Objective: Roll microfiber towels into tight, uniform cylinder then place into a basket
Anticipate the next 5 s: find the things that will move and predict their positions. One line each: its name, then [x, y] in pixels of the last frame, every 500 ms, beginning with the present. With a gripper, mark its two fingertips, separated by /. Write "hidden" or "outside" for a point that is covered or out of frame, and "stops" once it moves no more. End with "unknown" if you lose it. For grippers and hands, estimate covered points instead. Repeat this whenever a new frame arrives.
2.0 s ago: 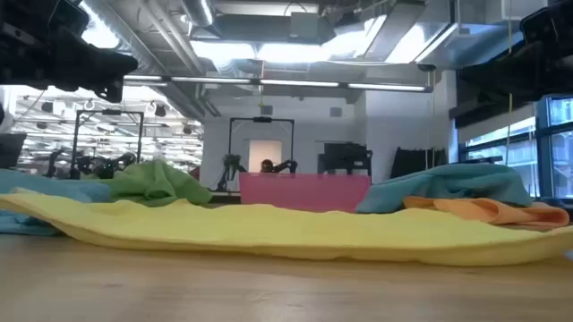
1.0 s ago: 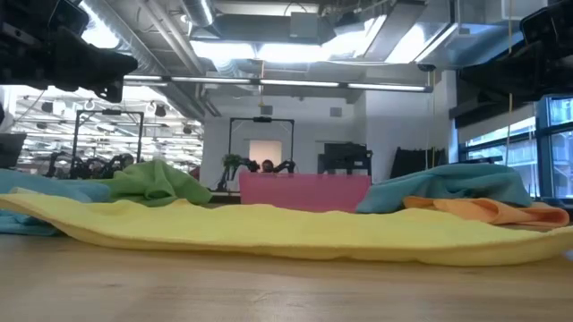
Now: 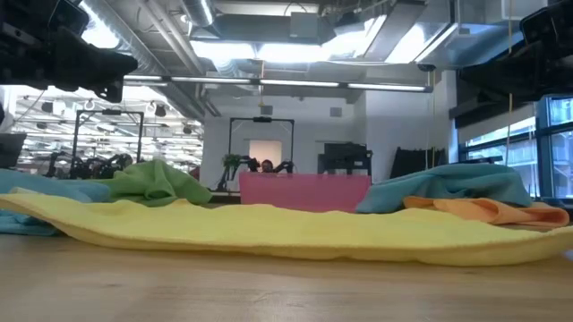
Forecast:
robot's left gripper: [134, 65]/[132, 64] [134, 65]/[133, 64] [134, 65]/[132, 64] [134, 65]/[132, 64] [134, 65]/[132, 64] [134, 65]/[133, 64] [134, 65]/[133, 64] [137, 20]/[136, 19] [173, 7]/[172, 6] outside [162, 9]/outside

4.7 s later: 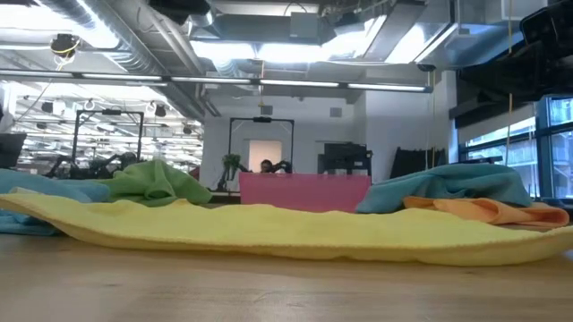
yellow microfiber towel: [288, 232] [288, 232] [288, 232] [288, 232] [288, 232] [289, 232] [291, 232] [292, 228] [295, 210] [298, 192] [304, 178]
robot's left gripper: [204, 9]/[194, 0] outside [9, 78]/outside [37, 152]/outside [51, 156]/outside [43, 183]/outside [22, 206]/outside [14, 216]/outside [18, 181]/[18, 181] [139, 41]/[139, 41] [180, 58]/[180, 58]
robot's right gripper: [464, 70]/[462, 71] [465, 70]/[462, 71] [465, 70]/[462, 71] [465, 70]/[462, 71] [464, 70]/[462, 71] [464, 70]/[462, 71] [479, 24]/[475, 27] [479, 25]/[475, 28] [479, 22]/[475, 26] [480, 11]/[476, 15] [465, 41]/[462, 44]

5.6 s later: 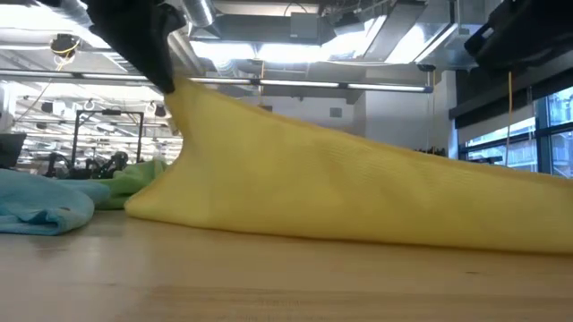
yellow microfiber towel: [329, 182] [334, 180] [335, 180] [333, 181] [330, 182] [323, 183] [311, 186] [329, 177] [351, 172] [322, 215] [313, 191]
robot's left gripper: [170, 91]/[169, 91] [176, 91]/[176, 91] [175, 92]/[175, 92] [171, 93]/[171, 93] [171, 93]/[171, 93] [168, 91]/[168, 91] [155, 77]/[155, 77] [133, 65]/[133, 65] [114, 34]/[114, 34] [105, 85]/[105, 85] [115, 82]/[115, 82]
robot's right gripper: [495, 55]/[489, 60] outside outside outside outside outside outside outside [552, 28]/[551, 28] [534, 67]/[534, 67] [481, 67]/[481, 67]

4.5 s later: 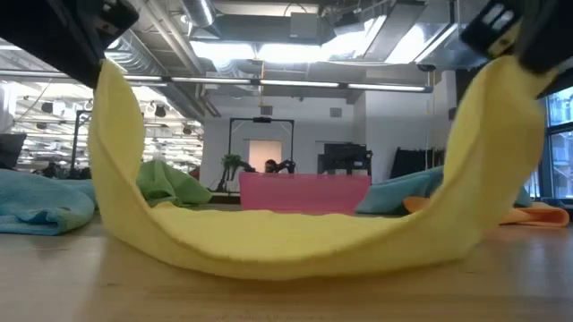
yellow microfiber towel: [322, 215] [313, 191] [304, 167] [307, 161] [310, 154] [297, 138] [287, 131] [287, 157] [288, 184] [285, 202] [282, 209]
robot's left gripper: [105, 85]/[105, 85] [115, 82]/[115, 82] [149, 93]/[149, 93] [148, 100]/[148, 100] [140, 46]/[140, 46] [13, 28]/[13, 28] [82, 72]/[82, 72] [119, 104]/[119, 104] [125, 153]/[125, 153] [140, 156]/[140, 156] [147, 155]/[146, 155]
robot's right gripper: [534, 67]/[534, 67] [481, 67]/[481, 67] [412, 121]/[412, 121] [436, 134]/[436, 134] [469, 91]/[469, 91] outside [486, 45]/[486, 45] [478, 150]/[478, 150] [452, 175]/[452, 175] [438, 193]/[439, 193] [431, 189]/[433, 189]

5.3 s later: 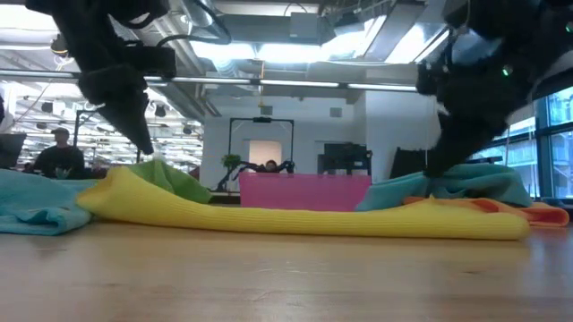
yellow microfiber towel: [286, 217] [286, 217] [293, 217] [315, 217] [327, 217] [327, 217] [327, 217] [327, 217] [327, 217] [322, 219] [315, 221]
robot's left gripper: [150, 151]/[150, 152] [151, 125]/[146, 121] [108, 151]/[101, 148] [104, 152]/[97, 149] [122, 178]/[117, 179] [143, 155]/[133, 156] [140, 184]/[133, 181] [131, 210]/[125, 207] [140, 206]/[138, 204] [119, 213]/[119, 213] [73, 227]/[73, 227]
robot's right gripper: [424, 174]/[427, 174] [409, 131]/[408, 137] [436, 222]/[436, 222] [482, 233]/[482, 233] stops

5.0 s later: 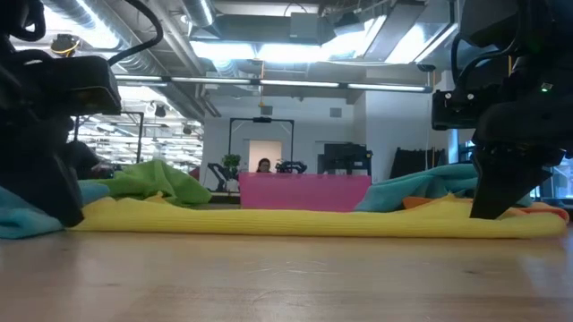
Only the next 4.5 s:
yellow microfiber towel: [315, 221] [286, 220] [300, 223] [303, 223] [305, 223] [306, 223] [288, 222] [253, 222] [242, 222] [245, 223]
robot's left gripper: [73, 227]/[73, 227] [15, 238]/[13, 238] [94, 141]/[86, 134] [142, 136]/[138, 132] [179, 129]/[176, 125] [163, 199]/[163, 199] [128, 210]/[128, 210] [84, 191]/[84, 190] [147, 142]/[146, 142] [135, 201]/[135, 201]
robot's right gripper: [479, 232]/[479, 231] [479, 232]/[479, 231] [482, 233]/[482, 233] [471, 196]/[471, 197] [492, 171]/[488, 177] outside [532, 218]/[531, 218] [462, 205]/[462, 205] [456, 209]/[456, 209] [427, 198]/[427, 198]

